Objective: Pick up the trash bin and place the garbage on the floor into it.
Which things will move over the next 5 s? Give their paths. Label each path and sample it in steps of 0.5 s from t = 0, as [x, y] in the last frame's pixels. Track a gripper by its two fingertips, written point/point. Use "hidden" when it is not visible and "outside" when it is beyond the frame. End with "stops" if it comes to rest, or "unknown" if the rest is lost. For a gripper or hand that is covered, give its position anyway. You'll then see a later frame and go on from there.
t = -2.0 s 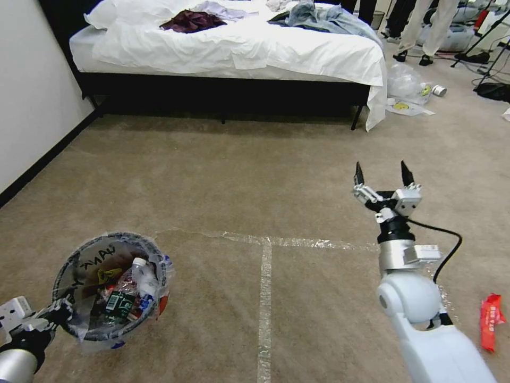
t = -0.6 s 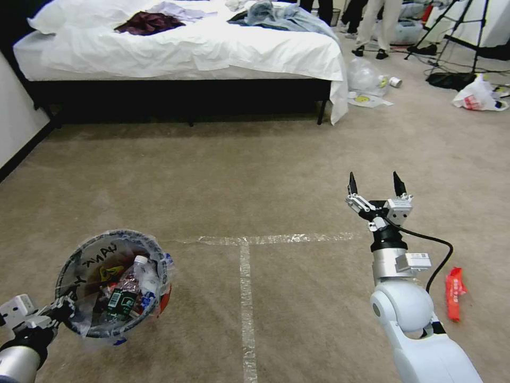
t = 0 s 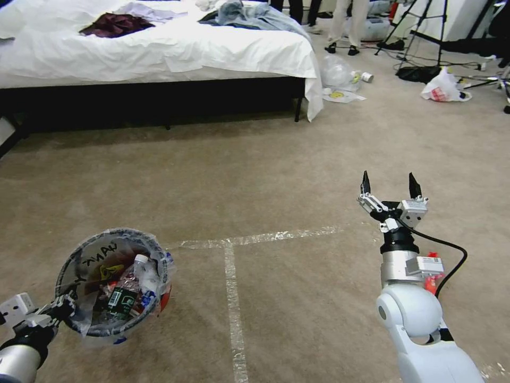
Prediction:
robot's right gripper: [413, 175]/[367, 173] [414, 179]/[368, 176] [415, 182]/[369, 179] [414, 182]/[368, 180] [412, 183]/[367, 181] [408, 185]/[364, 182] [408, 185]/[364, 183] stops

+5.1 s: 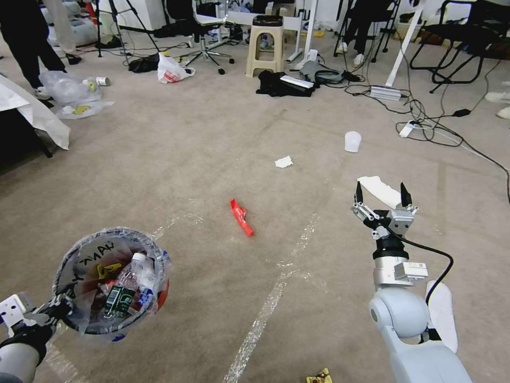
trash bin with plastic liner: [111, 284] [110, 284] [109, 284] [109, 284] [108, 285] [108, 285] [108, 286] [108, 289] [107, 291] [105, 294] [104, 297]
yellow snack wrapper: [320, 379] [316, 377] [312, 376] [301, 372] [297, 370] stops
robot's left gripper: [71, 286]/[72, 286] [70, 286]/[71, 286] [70, 286]/[70, 286] [70, 286]/[70, 286] [68, 287]/[69, 287] [67, 287]/[68, 287] [67, 291]/[67, 290] [68, 293]/[69, 293] [69, 293]/[69, 293] [65, 300]/[66, 300] [62, 303]/[63, 303]
robot's right gripper: [404, 185]/[361, 183] [402, 185]/[359, 183] [402, 185]/[359, 183] [401, 185]/[358, 183] [399, 185]/[357, 184] [399, 184]/[356, 183] [406, 181]/[364, 180] [384, 219]/[354, 207] [351, 264]/[328, 245] [327, 296]/[303, 280] [300, 324]/[274, 309]

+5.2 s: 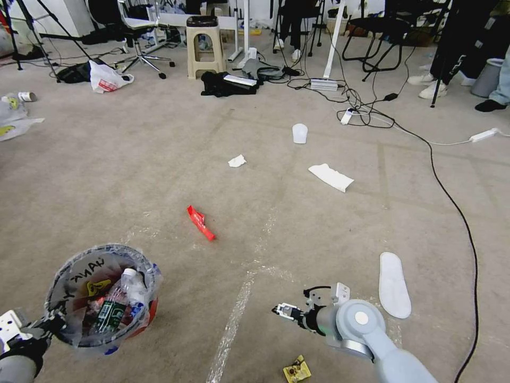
robot's right gripper: [299, 323]/[274, 309] [322, 314]/[298, 296] [321, 314]/[299, 297] [328, 314]/[304, 297] [333, 318]/[306, 302] [340, 342]/[311, 328] [338, 359]/[307, 346] [336, 361]/[305, 350] [333, 361]/[303, 349] [325, 353]/[296, 341] [323, 351]/[294, 340]

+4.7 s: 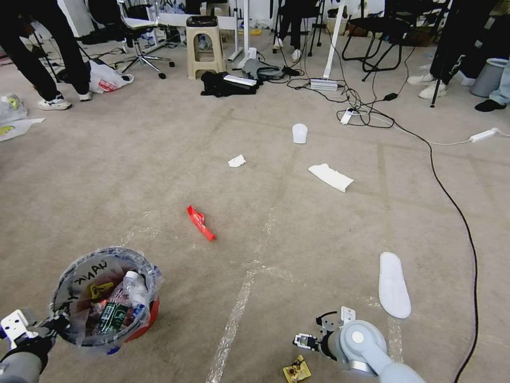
robot's right gripper: [323, 352]/[294, 340] [324, 351]/[295, 340] [317, 351]/[289, 340] [321, 352]/[293, 341] [324, 352]/[296, 341] [316, 353]/[288, 342] [318, 358]/[290, 345] [319, 360]/[292, 345] [322, 360]/[294, 345] [321, 357]/[293, 342] [326, 363]/[298, 349]

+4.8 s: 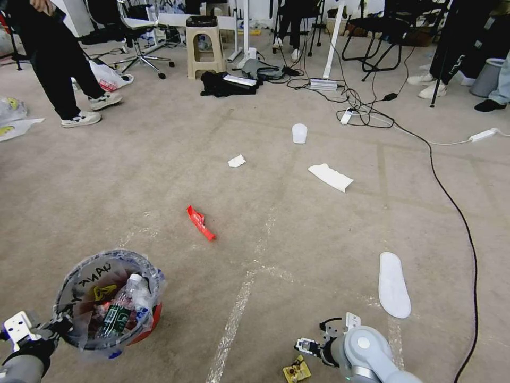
robot's right gripper: [324, 360]/[296, 345] [325, 364]/[297, 350] [324, 367]/[296, 352] [326, 371]/[297, 356] [325, 376]/[296, 361] [316, 378]/[289, 363] [315, 378]/[288, 364] [312, 375]/[295, 367] [315, 374]/[302, 369] [312, 373]/[300, 368] [310, 376]/[298, 371]

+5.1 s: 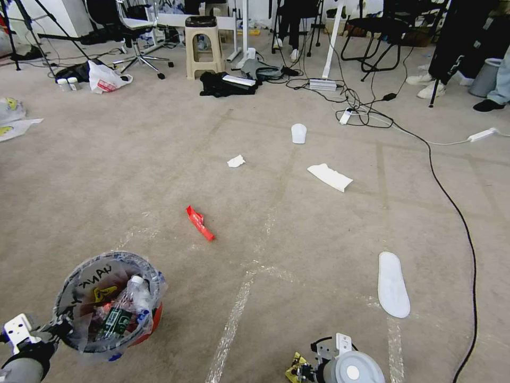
yellow snack wrapper: [297, 368] [296, 367] [296, 365] [297, 365] [300, 364] [308, 348] [316, 332] [314, 280] [286, 196] [215, 181] [144, 207]
robot's right gripper: [309, 375]/[297, 370] [305, 374]/[293, 369] [302, 372]/[297, 370] [299, 370]/[299, 370] [303, 368]/[303, 368] [313, 360]/[313, 360] [319, 340]/[318, 340] [319, 303]/[319, 303] [296, 192]/[296, 192] [215, 168]/[215, 168] [145, 218]/[145, 218]

